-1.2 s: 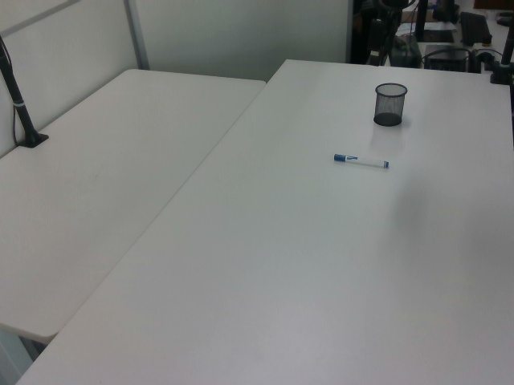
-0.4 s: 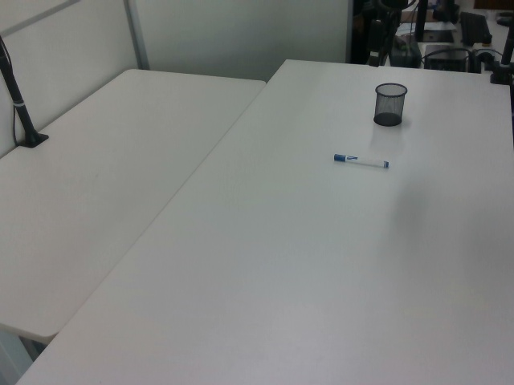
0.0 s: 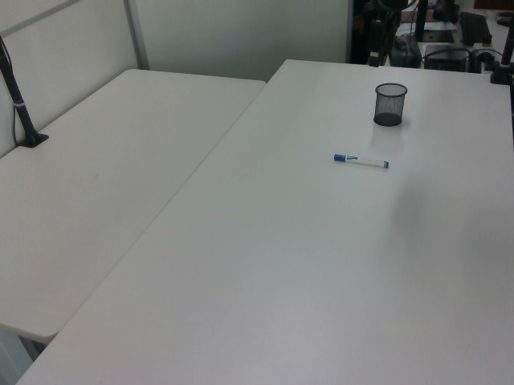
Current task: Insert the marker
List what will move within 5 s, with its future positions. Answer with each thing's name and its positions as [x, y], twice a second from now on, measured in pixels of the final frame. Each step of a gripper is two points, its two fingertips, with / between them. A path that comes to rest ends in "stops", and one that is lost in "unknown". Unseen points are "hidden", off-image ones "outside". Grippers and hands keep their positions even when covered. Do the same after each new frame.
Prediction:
white marker with blue cap: [361, 161] [361, 161] [361, 161] [361, 161] [361, 161] [361, 161] [361, 160] [363, 105] [375, 68] [380, 66] [384, 77]
gripper: [386, 50]/[374, 65] [386, 48]/[381, 64] [368, 72]/[363, 91] [355, 108]/[349, 128] [351, 142]/[340, 161] [345, 152]/[340, 161] [343, 155]/[341, 158] [343, 97]/[340, 100] [357, 51]/[354, 54] [367, 48]/[364, 51] [372, 62]/[369, 65]

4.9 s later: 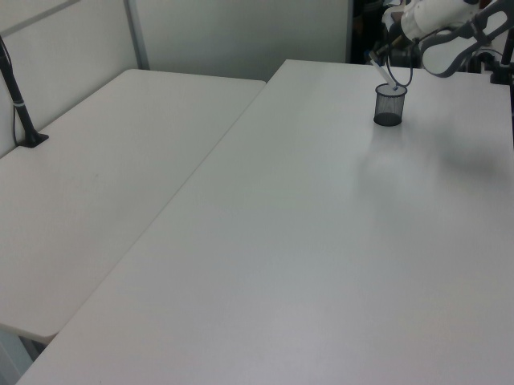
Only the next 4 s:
white marker with blue cap: [383, 72] [388, 89] [388, 88] [389, 87] [393, 95] stops
gripper: [370, 56]/[367, 59] [376, 74]/[374, 77] [377, 74]/[374, 76] [380, 60]/[370, 68] [386, 54]/[368, 66] [376, 37]/[356, 47] [372, 30]/[349, 36] [376, 39]/[349, 44] [383, 44]/[355, 51]

